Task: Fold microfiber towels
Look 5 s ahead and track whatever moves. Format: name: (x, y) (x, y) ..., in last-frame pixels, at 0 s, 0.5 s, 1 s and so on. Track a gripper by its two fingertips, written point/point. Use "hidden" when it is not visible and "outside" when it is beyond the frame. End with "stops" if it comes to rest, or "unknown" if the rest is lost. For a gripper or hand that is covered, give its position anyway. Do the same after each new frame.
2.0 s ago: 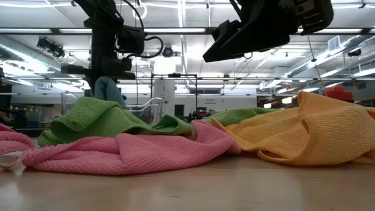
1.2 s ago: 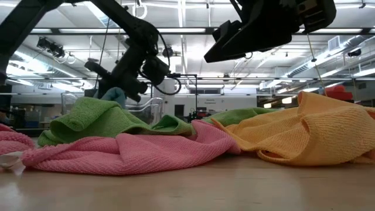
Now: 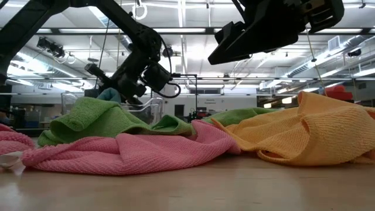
blue microfiber towel: (108, 110) (108, 110) (108, 114) (107, 115) (108, 116) (110, 117) (111, 116) (116, 113) (134, 109) (146, 106) (145, 114)
robot's left gripper: (97, 114)/(93, 112) (98, 115)/(95, 113) (92, 121)/(89, 119) (88, 121)/(86, 119) (97, 128)/(88, 121) (97, 122)/(87, 115) (106, 116)/(95, 110) (102, 113)/(100, 111) (136, 99)/(135, 99) (144, 97)/(143, 98) (138, 106)/(137, 108)
robot's right gripper: (229, 53)/(210, 61) (232, 51)/(212, 59) (237, 47)/(216, 57) (237, 48)/(215, 57) (237, 48)/(215, 57) (234, 45)/(213, 54) (234, 44)/(213, 53) (234, 44)/(213, 53) (233, 43)/(213, 53) (240, 47)/(219, 58) (236, 42)/(217, 53)

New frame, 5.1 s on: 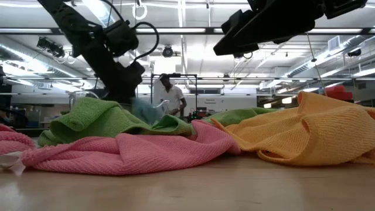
blue microfiber towel: (145, 115) (142, 119) (141, 120) (139, 120) (138, 120) (138, 120) (141, 120) (144, 120) (146, 120) (148, 120) (150, 120)
clear plastic bin: (120, 115) (120, 115) (119, 115) (117, 115) (117, 115) (117, 115) (121, 115) (127, 115) (130, 115) stops
robot's left gripper: (137, 108)/(136, 110) (132, 115)/(127, 119) (127, 112)/(119, 117) (124, 103)/(118, 105) (114, 107)/(110, 108) (119, 123)/(117, 124) (113, 124)/(112, 124) (127, 130)/(127, 130) (129, 129)/(128, 129) (131, 129)/(130, 130) (140, 127)/(138, 128)
robot's right gripper: (236, 41)/(216, 51) (232, 43)/(213, 51) (231, 44)/(212, 52) (230, 42)/(211, 51) (229, 41)/(210, 50) (227, 38)/(209, 46) (220, 45)/(204, 51) (221, 45)/(205, 52) (209, 72)/(201, 73) (193, 85)/(193, 85) (187, 106)/(192, 107)

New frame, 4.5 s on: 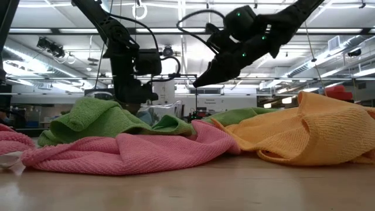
robot's left gripper: (131, 129)/(130, 130) (140, 127)/(138, 128) (152, 122)/(151, 123) (143, 111)/(142, 111) (122, 120)/(122, 120) (121, 119)/(121, 119) (116, 130)/(116, 129) (131, 134)/(130, 134) (131, 130)/(129, 130) (139, 98)/(138, 99) (144, 90)/(143, 91)
robot's right gripper: (193, 85)/(193, 85) (187, 106)/(192, 107) (180, 109)/(184, 110) (182, 111)/(186, 111) (181, 110)/(185, 111) (181, 110)/(184, 110) (180, 109)/(184, 110) (179, 109)/(183, 109) (180, 110)/(183, 110) (184, 94)/(188, 95) (187, 91)/(189, 93)

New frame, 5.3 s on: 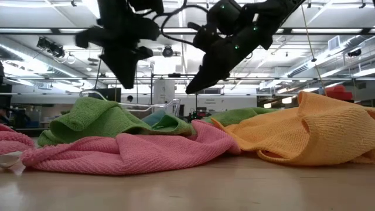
green microfiber towel: (111, 124) (111, 124) (111, 124) (115, 121) (121, 118) (127, 114) (160, 90) (179, 87) (181, 100) (183, 101) (186, 98)
robot's left gripper: (130, 88)/(126, 88) (98, 83)/(79, 84) (92, 95)/(73, 102) (102, 98)/(97, 101) (154, 86)/(154, 86) (170, 75)/(170, 76) (187, 16)/(188, 16) (189, 9)/(190, 9) (197, 38)/(198, 38) (201, 25)/(201, 25) (201, 21)/(201, 21)
robot's right gripper: (187, 89)/(186, 92) (188, 85)/(186, 88) (184, 80)/(182, 84) (182, 76)/(181, 81) (167, 36)/(167, 45) (170, 63)/(177, 66) (189, 18)/(191, 23) outside/(201, 5) (202, 43)/(195, 47) (208, 61)/(206, 63) (225, 84)/(218, 81)

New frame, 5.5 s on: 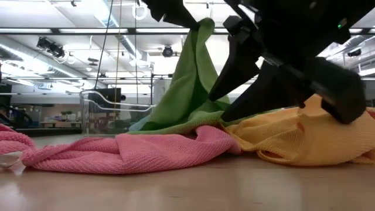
green microfiber towel: (189, 95) (189, 94) (192, 89) (200, 76) (174, 62) (178, 87) (198, 108) (204, 113) stops
robot's left gripper: (198, 26)/(198, 27) (197, 26)/(198, 26) (201, 12)/(201, 13) (209, 29)/(209, 28) outside outside (225, 36)/(225, 36) (228, 47)/(228, 47) (233, 44)/(233, 44) (236, 41)/(237, 41) (232, 44)/(232, 44)
robot's right gripper: (223, 119)/(211, 99) (213, 121)/(208, 113) (210, 33)/(209, 34) (238, 10)/(237, 14) outside outside (305, 73)/(302, 74) (289, 59)/(283, 61) (254, 35)/(254, 39) (242, 42)/(245, 45) (247, 50)/(248, 50)

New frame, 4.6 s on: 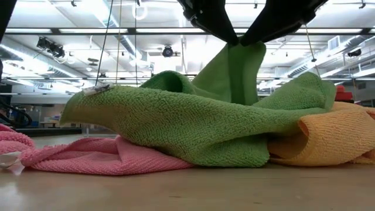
green microfiber towel: (206, 113) (206, 113) (205, 113) (205, 114) (205, 114) (203, 111) (190, 107) (184, 91) (191, 65) (181, 57) (158, 81)
robot's left gripper: (235, 42)/(235, 42) (232, 41)/(232, 41) (200, 29)/(195, 29) (198, 70)/(184, 74) (191, 83)/(173, 88) (168, 86)/(167, 86) (132, 74)/(131, 75) (130, 32)/(129, 33) outside outside outside
robot's right gripper: (242, 44)/(245, 47) (247, 50)/(248, 50) (248, 54)/(248, 54) (246, 60)/(246, 60) (246, 60)/(246, 60) (250, 64)/(250, 64) (242, 74)/(243, 73) (233, 34)/(233, 33) outside outside outside

